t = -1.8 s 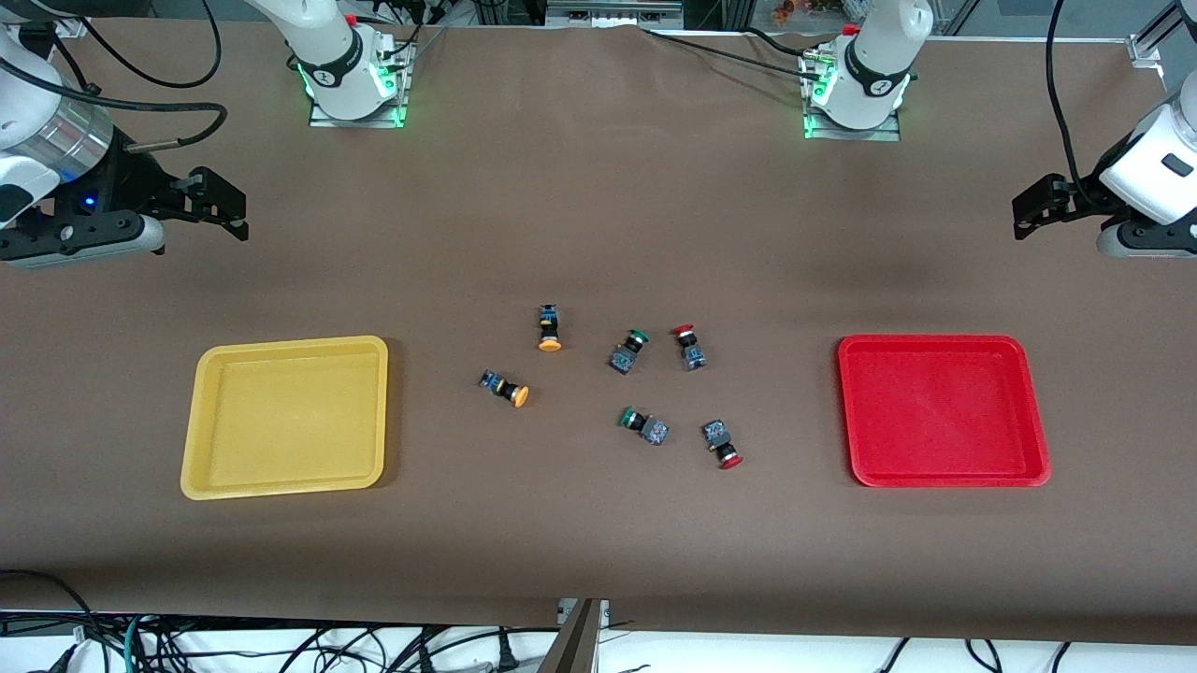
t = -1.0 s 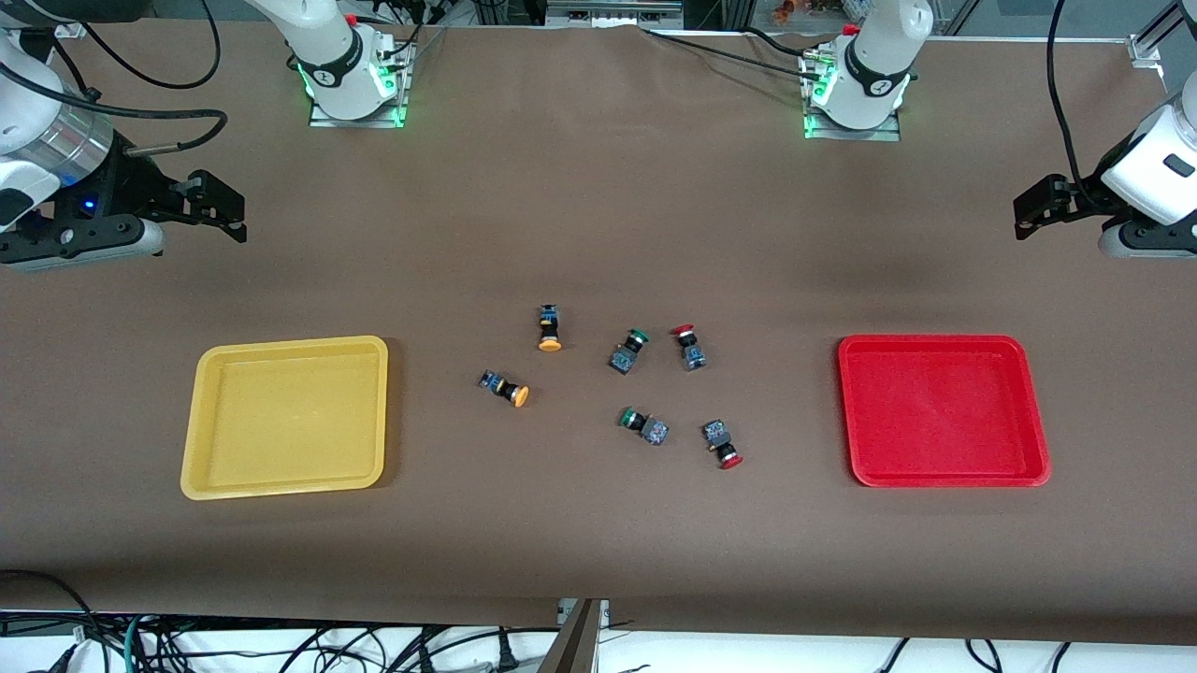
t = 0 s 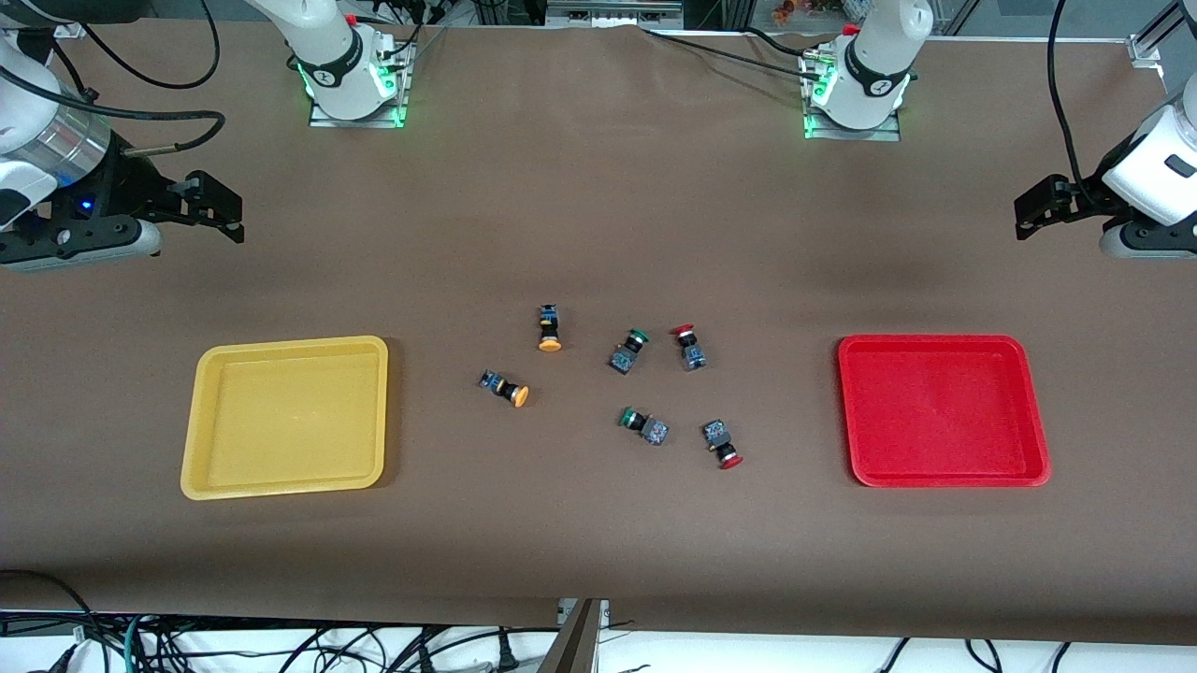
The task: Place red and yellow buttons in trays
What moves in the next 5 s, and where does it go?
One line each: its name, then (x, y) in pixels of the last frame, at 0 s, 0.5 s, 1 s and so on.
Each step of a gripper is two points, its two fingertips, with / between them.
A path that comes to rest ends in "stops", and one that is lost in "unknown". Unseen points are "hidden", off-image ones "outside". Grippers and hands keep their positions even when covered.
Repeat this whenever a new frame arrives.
robot's left gripper: (1021, 232)/(1102, 232) (1021, 232)/(1102, 232) (1021, 232)/(1102, 232) (1021, 232)/(1102, 232) (1021, 232)/(1102, 232) (1020, 233)/(1100, 233) (965, 252)/(1038, 257) (832, 325)/(891, 325) (714, 354)/(765, 342) (692, 359)/(740, 347) (671, 358)/(717, 349)
robot's right gripper: (161, 249)/(238, 237) (161, 249)/(238, 237) (161, 249)/(238, 237) (161, 249)/(238, 237) (164, 249)/(240, 237) (197, 255)/(270, 239) (364, 335)/(419, 309) (447, 398)/(487, 362) (471, 409)/(506, 374) (485, 403)/(498, 390) (405, 406)/(418, 392)

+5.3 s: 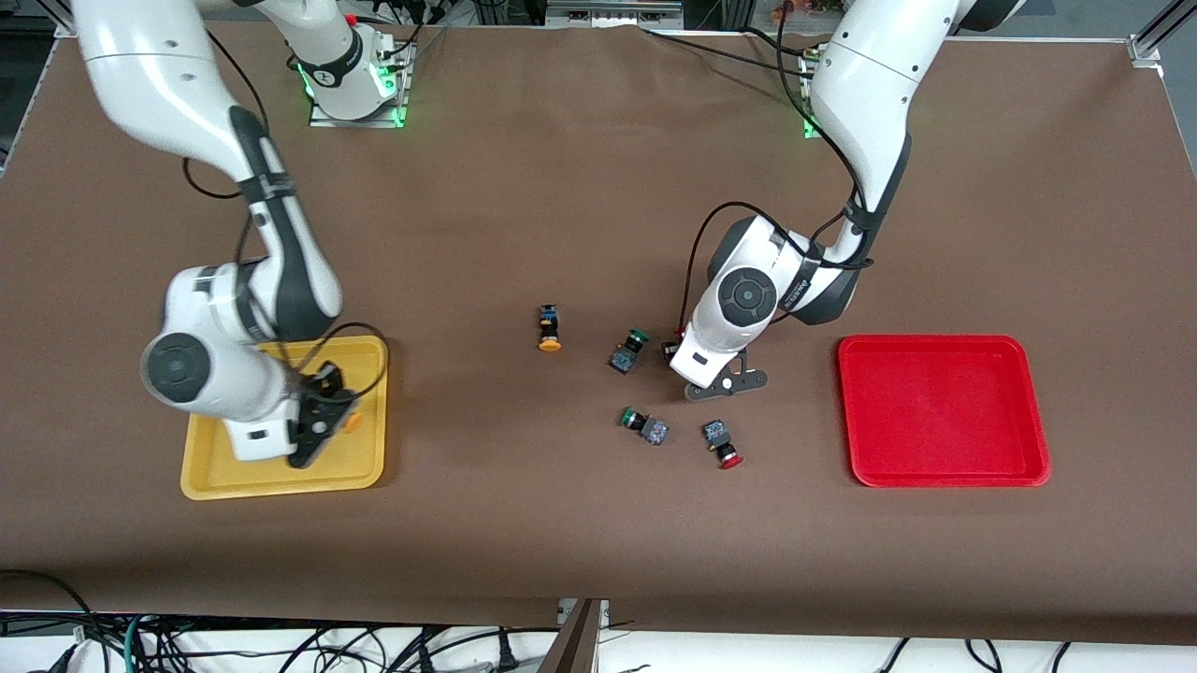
yellow push button: (548, 329) (548, 329) (548, 329) (548, 329) (548, 329) hidden hidden (376, 376) (350, 386) (360, 387) (362, 387)
red push button: (688, 346) hidden (839, 370) (892, 381) (878, 380) stops
robot's left gripper: (677, 359)/(709, 352) (714, 363)/(731, 358) (833, 387)/(852, 384) (876, 389)/(895, 387) (862, 392)/(904, 390) (826, 412)/(882, 412) (723, 436)/(773, 424) (698, 443)/(747, 430) (706, 440)/(741, 430) (715, 443)/(735, 438) (832, 436)/(856, 432)
robot's right gripper: (325, 418)/(338, 402) (304, 426)/(323, 404) (317, 417)/(357, 386) (430, 356)/(480, 345) (518, 314)/(566, 318) (545, 314)/(581, 317) (534, 323)/(550, 324) (383, 360)/(401, 354) (333, 381)/(349, 374) (342, 384)/(375, 371) (349, 367)/(402, 355)

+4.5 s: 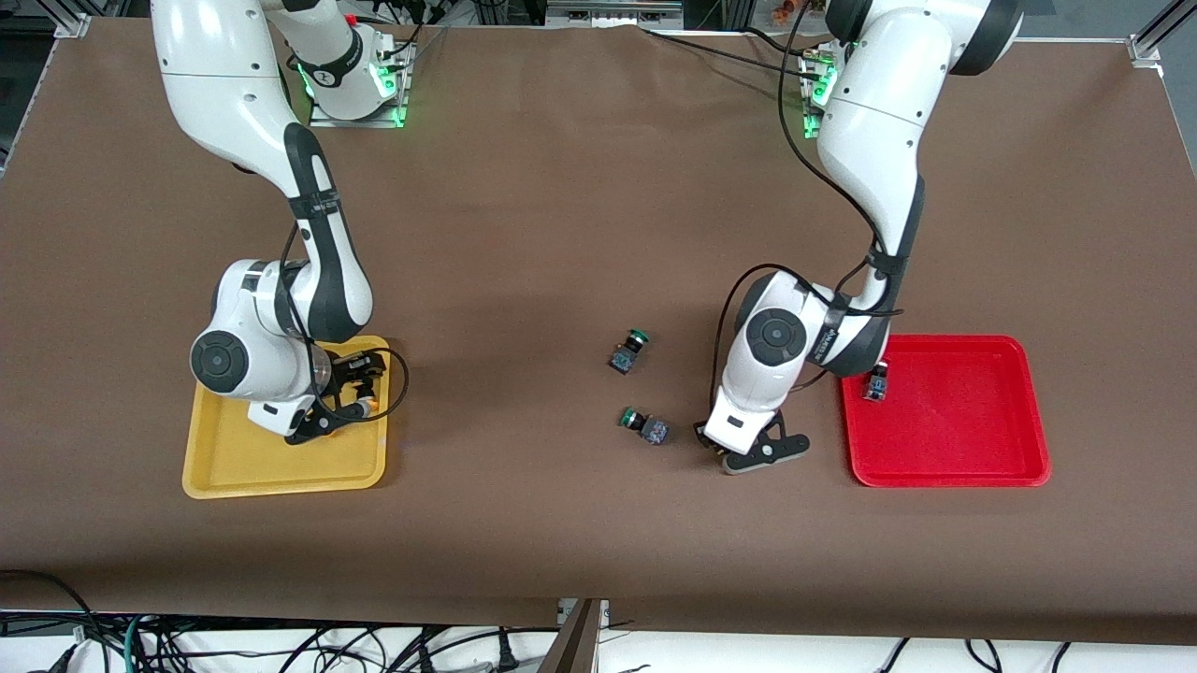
robot's left gripper: (716, 445)/(737, 439) (841, 433)/(866, 430) (956, 407)/(980, 409) (929, 398)/(961, 402) (932, 395)/(987, 403) (981, 380)/(1048, 390) (1094, 311)/(1183, 318) (1075, 288)/(1159, 297) (1044, 285)/(1127, 294) (1012, 266)/(1092, 270) (1010, 265)/(1090, 269)
robot's right gripper: (340, 385)/(376, 371) (348, 363)/(402, 350) (283, 280)/(346, 268) (265, 259)/(332, 245) (250, 258)/(319, 245) (250, 258)/(319, 244) (249, 257)/(318, 244) (246, 257)/(316, 244) (235, 258)/(307, 246) (212, 253)/(287, 240) (173, 254)/(251, 244)

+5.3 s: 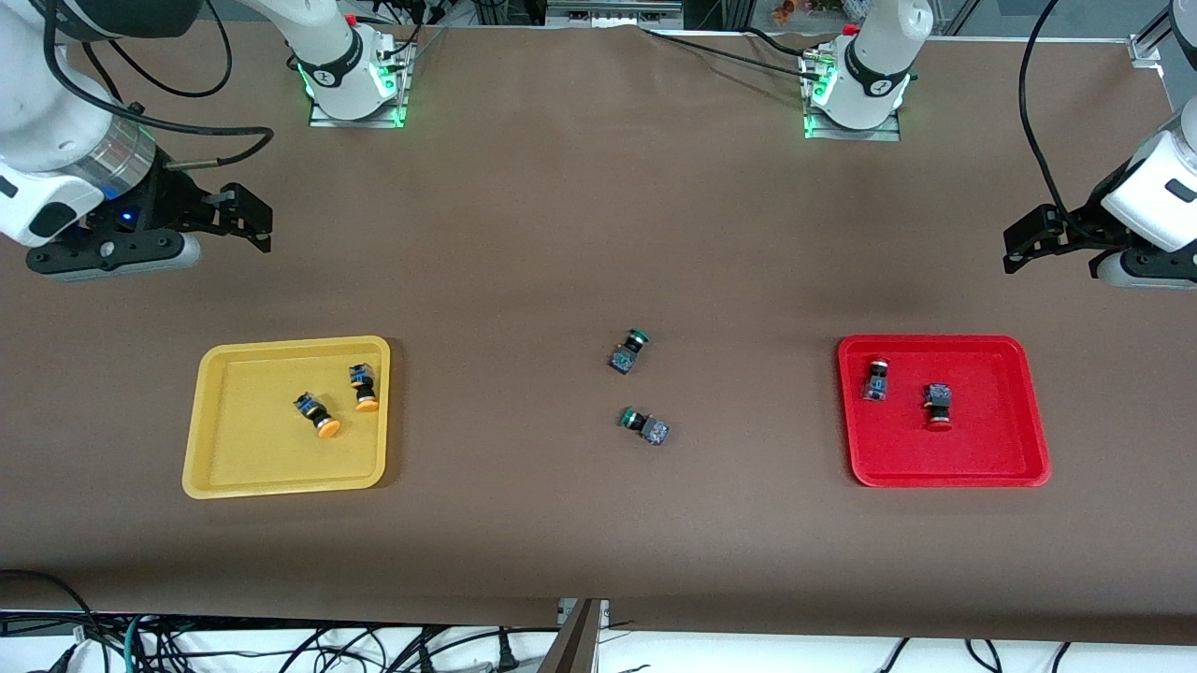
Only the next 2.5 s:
robot's left gripper: (1009, 266)/(1088, 269) (1007, 263)/(1086, 266) (1007, 262)/(1086, 265) (999, 257)/(1077, 261) (986, 249)/(1063, 254) (987, 248)/(1065, 254)
robot's right gripper: (187, 256)/(264, 246) (165, 248)/(240, 243) (160, 244)/(234, 239) (182, 249)/(256, 240) (173, 249)/(247, 242) (171, 250)/(245, 242)

